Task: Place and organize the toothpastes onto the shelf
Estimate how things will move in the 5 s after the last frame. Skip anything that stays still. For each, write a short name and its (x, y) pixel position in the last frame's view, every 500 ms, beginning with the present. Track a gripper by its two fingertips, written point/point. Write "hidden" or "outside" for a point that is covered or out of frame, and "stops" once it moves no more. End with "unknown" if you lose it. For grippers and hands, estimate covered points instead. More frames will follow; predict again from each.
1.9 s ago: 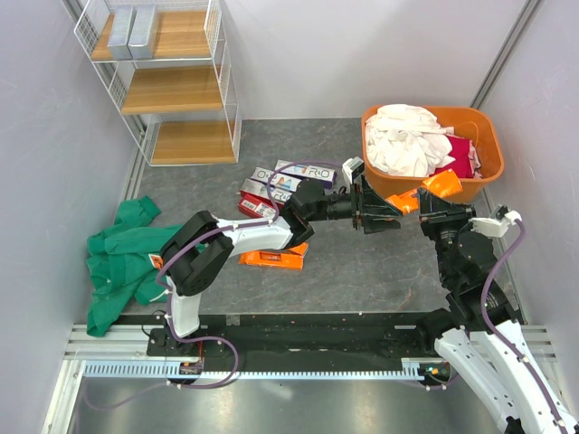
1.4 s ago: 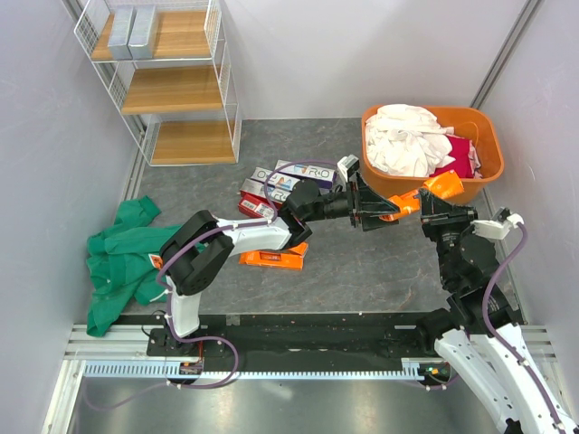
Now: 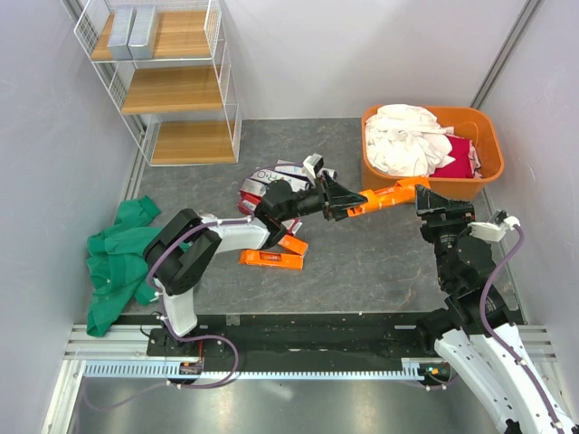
orange toothpaste box: (388, 196) (340, 171) (285, 144) (228, 120) (188, 106) (166, 87) (164, 60) (170, 49) (169, 45) (164, 39) (164, 35)
robot's left gripper: (367, 204)/(367, 198) (321, 180)/(321, 174) (269, 159)/(270, 154) (204, 126)/(206, 120) (171, 122)/(172, 116) (150, 103)/(151, 95) (152, 76)/(151, 67) (163, 63)/(163, 54) (164, 63)/(163, 53) (160, 56)/(158, 46) (160, 52)/(158, 42)
robot's right gripper: (418, 185)/(423, 202) (417, 183)/(423, 203) (413, 183)/(420, 203) (410, 184)/(418, 205) (408, 185)/(416, 206) (407, 186)/(415, 207) (405, 188)/(415, 209) (407, 189)/(416, 210) (407, 191)/(417, 211) stops

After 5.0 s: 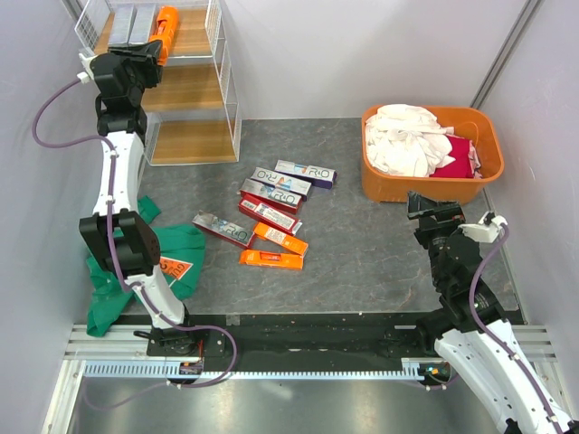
robot's left gripper: (160, 52)/(158, 42) (164, 52)/(159, 25) (177, 77)/(174, 48) (171, 80)/(172, 52) (185, 115)/(190, 92) (210, 165)/(222, 147) (234, 206)/(256, 197) (254, 230)/(281, 233) (270, 250)/(295, 264) (270, 252)/(295, 267) (276, 258)/(299, 273)
robot's right gripper: (411, 192)/(421, 212) (411, 194)/(421, 214) (410, 195)/(421, 215) (411, 196)/(422, 216) (403, 199)/(415, 219) (369, 216)/(389, 233) (361, 222)/(383, 237) stops

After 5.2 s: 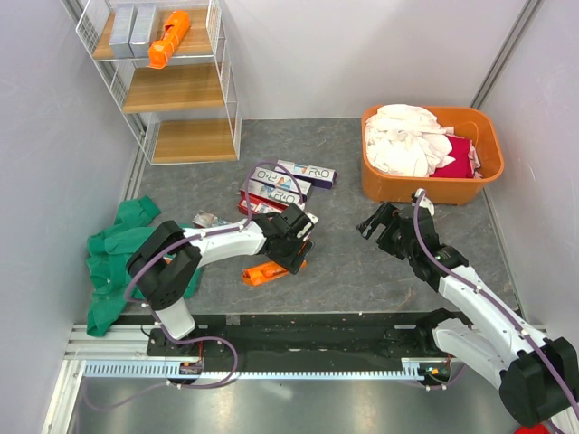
orange toothpaste box: (273, 269) (285, 282) (311, 263) (332, 245) (339, 242) (340, 242) (353, 231) (373, 213) (390, 197) stops
robot's left gripper: (281, 261)/(297, 271) (293, 270)/(301, 275) (321, 249)/(328, 254) (347, 230)/(351, 233) (354, 227)/(356, 230) (355, 226)/(357, 229) (331, 210)/(338, 213) (317, 209)/(322, 209) (345, 217)/(348, 217) (366, 205)/(367, 206) (373, 211)/(374, 211)
robot's right gripper: (360, 227)/(382, 240) (360, 226)/(383, 239) (359, 217)/(381, 225) (351, 214)/(366, 214) (349, 213)/(357, 210) (350, 211)/(352, 209) (353, 207)/(356, 206) (396, 181)/(400, 182) (419, 174)/(422, 177) stops

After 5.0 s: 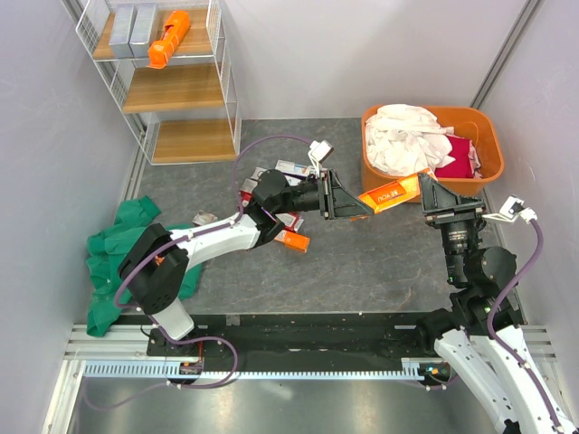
orange toothpaste box: (393, 195) (383, 189) (338, 169) (280, 140) (238, 97) (188, 57) (177, 47) (176, 43) (185, 45) (182, 40) (182, 35)
robot's left gripper: (373, 211)/(374, 211) (366, 205)/(367, 205) (323, 186)/(324, 184) (271, 158)/(274, 154) (233, 120)/(234, 115) (185, 83)/(186, 78) (171, 65)/(171, 57) (181, 65)/(181, 57) (184, 65)/(184, 57) (181, 59)/(181, 50) (184, 57)/(185, 35)
robot's right gripper: (422, 173)/(424, 176) (424, 170)/(429, 180) (425, 171)/(430, 185) (417, 176)/(424, 191) (399, 185)/(410, 200) (396, 190)/(408, 205) (394, 195)/(406, 211) (392, 200)/(405, 215) (394, 201)/(407, 217) stops

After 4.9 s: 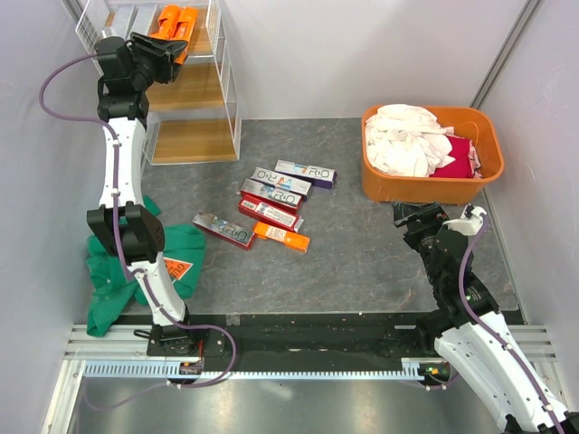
robot's left gripper: (185, 55)/(185, 42) (189, 72)/(190, 42) (185, 74)/(190, 48) (183, 65)/(187, 51) (186, 50)/(190, 38) (194, 50)/(199, 34) (195, 104)/(206, 88) (216, 193)/(230, 178) (198, 170)/(219, 158) (183, 67)/(195, 61) (194, 31)/(200, 28)
robot's right gripper: (394, 202)/(408, 219) (394, 204)/(408, 221) (394, 205)/(408, 222) (394, 206)/(408, 222) (394, 208)/(409, 225) (394, 208)/(409, 225) (391, 210)/(406, 227) (384, 215)/(401, 231) (379, 218)/(397, 234) stops

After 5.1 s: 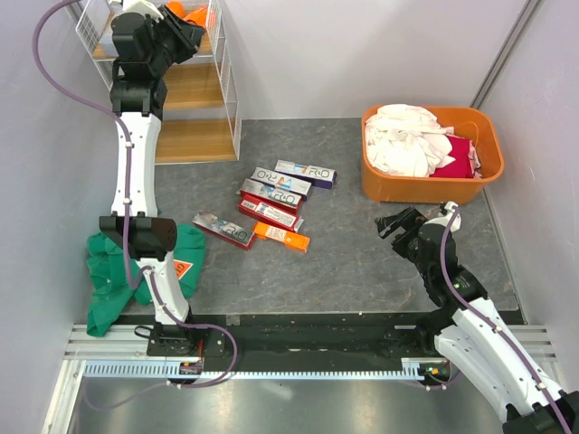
robot's left gripper: (197, 31)/(201, 28) (193, 21)/(198, 17) (204, 30)/(208, 26) (197, 27)/(202, 22) (186, 27)/(190, 22) (192, 24)/(196, 19) (186, 31)/(193, 25) (208, 127)/(225, 119) (234, 190)/(257, 187) (254, 232)/(281, 241) (256, 227)/(282, 240)
robot's right gripper: (378, 219)/(397, 235) (378, 222)/(397, 237) (379, 223)/(399, 238) (380, 224)/(400, 239) (381, 226)/(401, 241) (381, 227)/(401, 242) (381, 229)/(401, 244) (378, 232)/(399, 246) (374, 235)/(396, 250) stops

